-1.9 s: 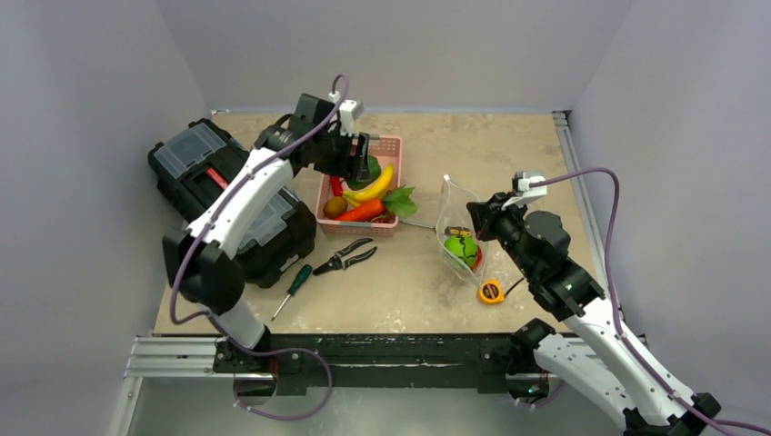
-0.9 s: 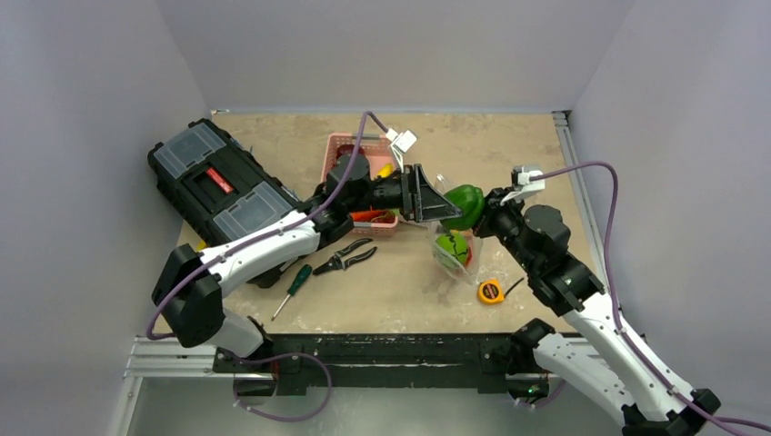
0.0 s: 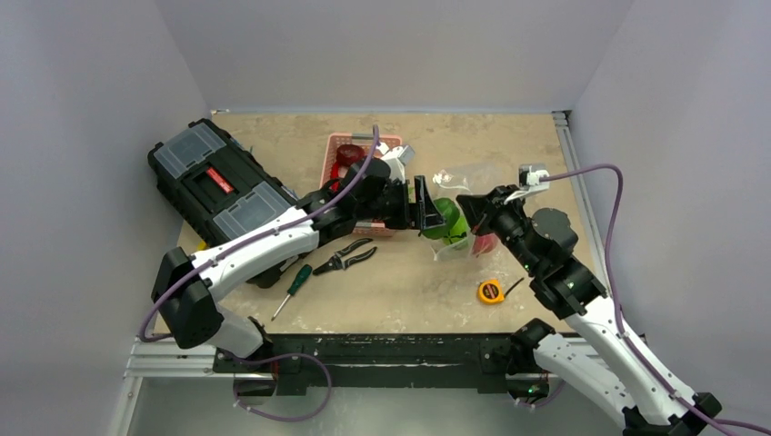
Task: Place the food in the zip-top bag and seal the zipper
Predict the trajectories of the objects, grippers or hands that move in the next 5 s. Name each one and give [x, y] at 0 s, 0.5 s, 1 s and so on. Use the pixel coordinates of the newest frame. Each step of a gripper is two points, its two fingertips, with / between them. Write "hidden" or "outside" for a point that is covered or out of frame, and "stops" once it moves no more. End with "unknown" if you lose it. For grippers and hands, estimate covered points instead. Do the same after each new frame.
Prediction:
green bell pepper: [442, 218] [441, 222] [437, 241] [445, 251] [452, 253] [457, 252] [450, 249] [449, 256] [449, 257] [438, 249] [441, 252]
clear zip-top bag: [463, 219] [458, 222] [445, 229] [443, 232] [447, 230] [452, 236] [452, 235] [450, 241] [454, 248] [448, 248] [447, 243]
light green striped ball: [455, 230] [453, 236] [447, 243] [449, 244] [449, 246] [447, 262] [438, 253] hidden [446, 240] [434, 233] [435, 239]
red-orange fruit: [483, 243] [474, 247] [464, 250] [459, 241] [460, 241] hidden [461, 268] [461, 269] [472, 260] [453, 259] [449, 270]
robot's left gripper: [421, 221]/[443, 221] [418, 220]/[447, 220] [404, 219]/[431, 225] [399, 236]/[420, 242] [428, 245]/[429, 245] [445, 247]/[446, 247] [447, 240]/[447, 240] [441, 251]/[442, 251] [438, 260]/[439, 260] [437, 265]/[437, 264] [437, 246]/[437, 246]
robot's right gripper: [458, 196]/[458, 196] [453, 198]/[454, 198] [453, 200]/[454, 200] [454, 200]/[455, 200] [463, 192]/[464, 192] [439, 190]/[440, 190] [450, 190]/[451, 190] [447, 196]/[448, 195] [447, 218]/[448, 217] [448, 215]/[449, 215] [458, 198]/[459, 198]

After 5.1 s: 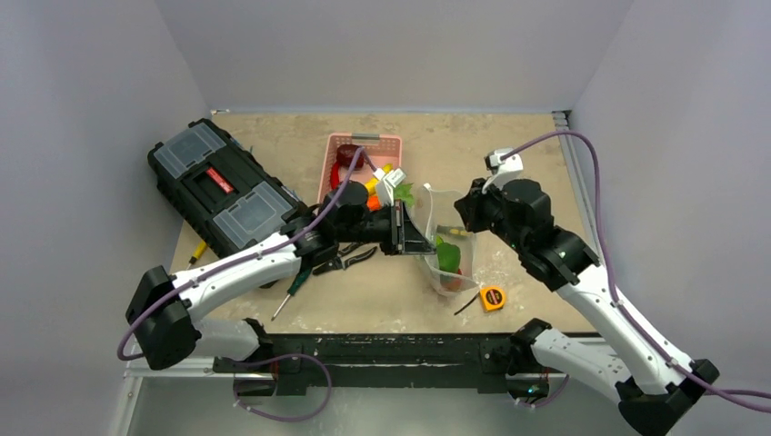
green bell pepper: [446, 257] [459, 251] stops
dark red apple: [349, 155] [349, 155] [349, 155] hidden hidden [352, 158] [352, 158] [353, 158] [349, 162] [382, 180] [426, 223]
light green striped ball: [438, 245] [452, 234] [453, 232] [452, 233] [452, 234] [451, 234] [449, 234] [448, 235] [450, 234] hidden hidden
red-orange fruit: [452, 277] [467, 265] stops
robot's left gripper: [435, 250]/[435, 250] [405, 243]/[421, 245] [363, 214]/[386, 215] [365, 186]/[390, 193] [347, 180]/[370, 187] [342, 162]/[366, 154] [343, 168]/[358, 146] [349, 170]/[358, 148] [343, 173]/[353, 157] [358, 167]/[375, 157] [422, 223]/[428, 233]

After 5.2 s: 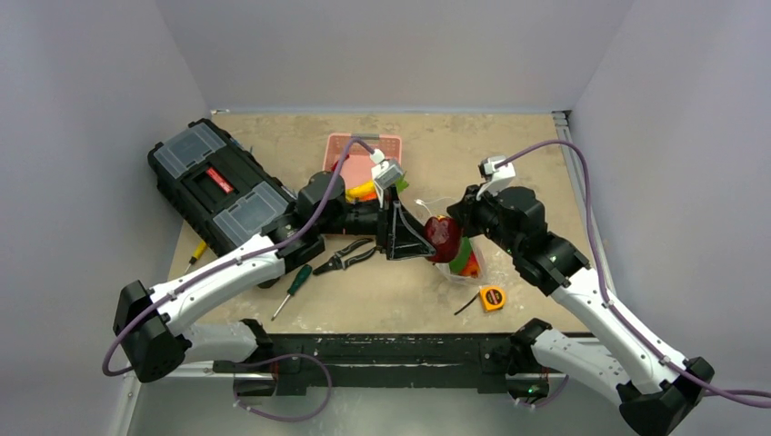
green bell pepper: [457, 251] [451, 252] [442, 251] [432, 245] [434, 245] [444, 248] [441, 262] [447, 254] [457, 242] stops
dark red apple: [442, 238] [441, 235] [437, 231] [434, 235] [444, 259] [455, 262] [461, 272] [461, 268] [461, 261] stops
clear zip-top bag: [453, 241] [449, 241] [443, 240] [435, 238] [437, 239] [448, 240] [450, 252] [450, 246] [452, 236] stops
light green striped ball: hidden hidden hidden [441, 230] [435, 231] [444, 235] [434, 254] [442, 244] [457, 229] stops
red-orange fruit: [467, 264] [458, 262] [451, 261] [447, 261] hidden hidden hidden hidden hidden hidden hidden
robot's left gripper: [429, 234]/[434, 248] [419, 239]/[433, 250] [432, 238]/[450, 241] [411, 227]/[438, 228] [403, 225]/[428, 232] [429, 256]/[430, 256] [452, 253]/[452, 253] [428, 251]/[441, 254] [375, 200]/[397, 204] [369, 202]/[390, 206] [362, 225]/[381, 228]
robot's right gripper: [449, 208]/[450, 207] [447, 207]/[448, 207] [443, 204]/[444, 204] [444, 204]/[445, 204] [445, 204]/[446, 204] [453, 205]/[454, 205] [462, 195]/[463, 195] [463, 207]/[464, 207] stops

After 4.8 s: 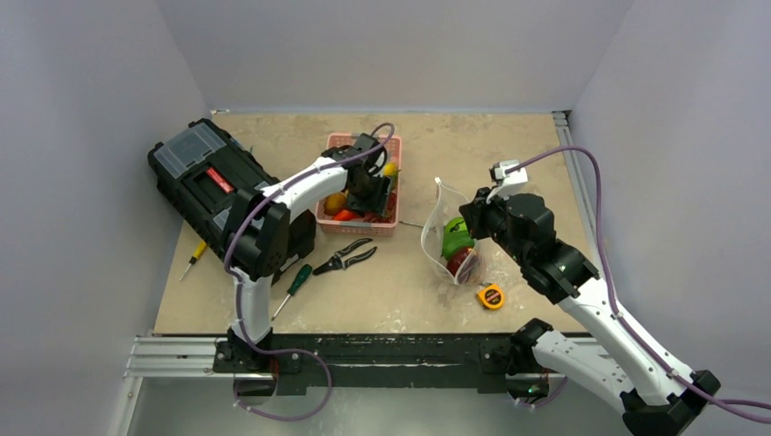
green bell pepper: [457, 242] [457, 242] [457, 242] [457, 242] [455, 242] [455, 242] [452, 244] [447, 247] [440, 249] [430, 247] [430, 247]
dark red apple: [461, 261] [461, 261] [461, 261] [461, 261] [461, 261] [461, 261] [459, 263] [457, 266] [451, 266] [441, 264] [442, 265]
bunch of red grapes: [381, 216] [382, 217] [379, 218] [375, 219] [393, 234] [426, 234] [430, 222] [434, 223] [435, 223] [432, 220] [427, 220]
clear zip-top bag: [452, 236] [452, 236] [452, 236] [452, 236] [452, 236] [452, 236] [451, 239] [447, 245] [441, 247] [432, 244] [431, 243]
light green striped ball: [457, 229] [457, 229] [457, 229] [457, 229] [455, 229] [455, 229] [453, 231] [450, 235] [445, 237] [437, 236] [435, 238]
robot's left gripper: [365, 216]/[383, 219] [369, 226]/[378, 227] [367, 214]/[372, 215] [359, 206]/[363, 207] [373, 214]/[375, 218] [418, 211]/[421, 214] [435, 194]/[438, 197] [436, 189]/[440, 191] [422, 199]/[426, 201] [423, 202]/[429, 206] [398, 217]/[422, 235]
robot's right gripper: [461, 207]/[462, 206] [461, 206]/[462, 206] [461, 206]/[462, 206] [461, 206]/[462, 206] [459, 206]/[460, 206] [458, 207]/[459, 207] [456, 208]/[457, 208] [446, 212]/[447, 212] [440, 207]/[441, 207] stops

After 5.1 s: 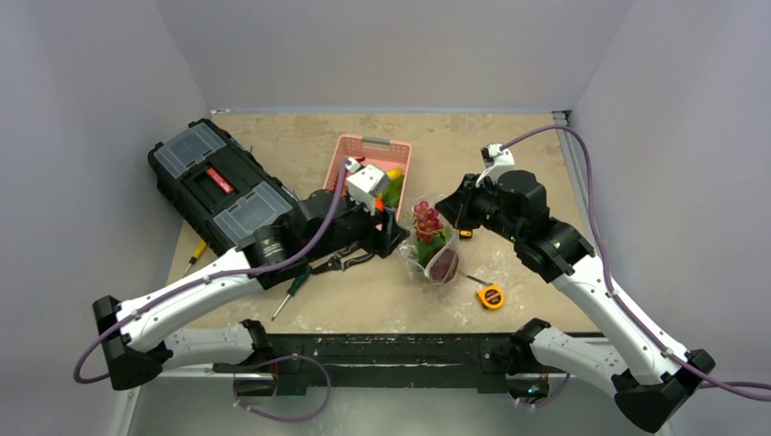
green bell pepper: [430, 247] [434, 247] [427, 243] [420, 238] [422, 236] [416, 229] [417, 226] [416, 232] [407, 249] [410, 248] [421, 244]
dark red apple: [442, 265] [447, 261] [441, 258] [436, 255] [437, 254] [428, 255] [426, 252] [424, 260] [412, 279] [413, 278] [419, 276]
bunch of red grapes: [426, 220] [429, 222] [430, 218] [429, 211] [423, 219] [418, 247] [418, 248] [415, 259] [394, 277] [396, 275] [411, 270]
clear zip-top bag: [431, 243] [437, 242] [433, 239] [428, 235] [425, 234] [419, 233] [419, 228] [420, 236] [414, 255] [416, 254] [424, 251]
light green striped ball: [435, 238] [440, 238] hidden [421, 227] [432, 222] [423, 216] [420, 213] [417, 222] [412, 244] [415, 243] [426, 236]
robot's left gripper: [389, 217]/[409, 231] [398, 242]/[415, 248] [404, 241]/[405, 241] [396, 233]/[397, 233] [392, 228]/[393, 228] [388, 233]/[389, 233] [399, 226]/[399, 226] [412, 233]/[412, 233] [416, 230]/[417, 230] stops
robot's right gripper: [437, 205]/[438, 205] [435, 204]/[436, 204] [453, 202]/[454, 202] [457, 200]/[458, 200] [454, 197]/[455, 196] [447, 206]/[449, 206] [444, 181]/[445, 181] [440, 198]/[442, 198] [435, 221]/[460, 214] [449, 239]/[468, 239] [445, 262]/[448, 262]

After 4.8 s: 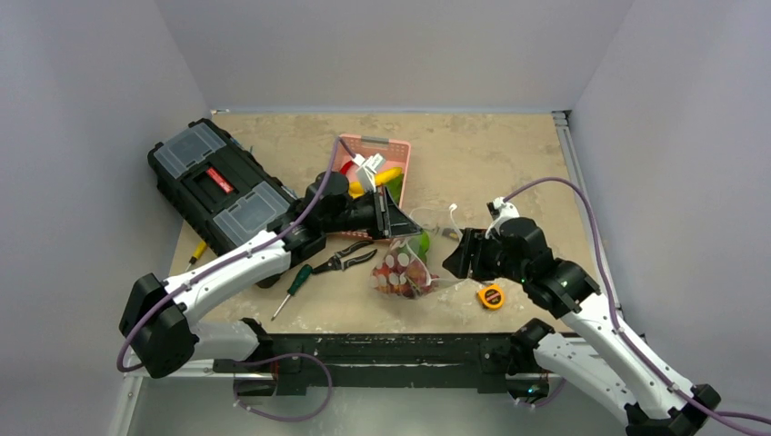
green bell pepper: [412, 248] [432, 240] stops
dark red apple: [413, 277] [425, 275] [426, 277] [437, 276] [444, 276] [444, 276] [448, 278] [450, 280] [447, 281] [445, 281] [441, 284]
bunch of red grapes: [396, 273] [429, 266] [430, 269] [439, 272] [444, 274] [444, 274] [447, 278] [449, 280] [446, 280] [444, 279] [440, 282]
brown kiwi: hidden hidden hidden hidden [337, 205] [337, 205] [338, 206] [343, 200] [367, 205] [410, 242] [434, 261]
clear zip-top bag: [417, 254] [432, 247] [429, 249] [434, 255] [437, 258] stops
light green striped ball: [417, 242] [437, 228] [419, 226] [418, 228] [418, 229] stops
robot's left gripper: [421, 229]/[421, 229] [419, 235]/[419, 235] [403, 245]/[411, 245] [347, 207]/[376, 211] [337, 182]/[366, 186] [334, 191]/[357, 198] [334, 200]/[351, 207] [339, 201]/[352, 205] [364, 191]/[376, 193] [424, 247]/[429, 260] [436, 255]/[442, 269]
robot's right gripper: [444, 263]/[462, 263] [444, 244]/[445, 244] [440, 234]/[440, 234] [452, 234]/[452, 234] [451, 233]/[453, 233] [452, 233]/[453, 233] [453, 233]/[454, 233] [451, 234]/[452, 233] [449, 233]/[450, 233] [442, 232]/[443, 231] [436, 231]/[437, 231]

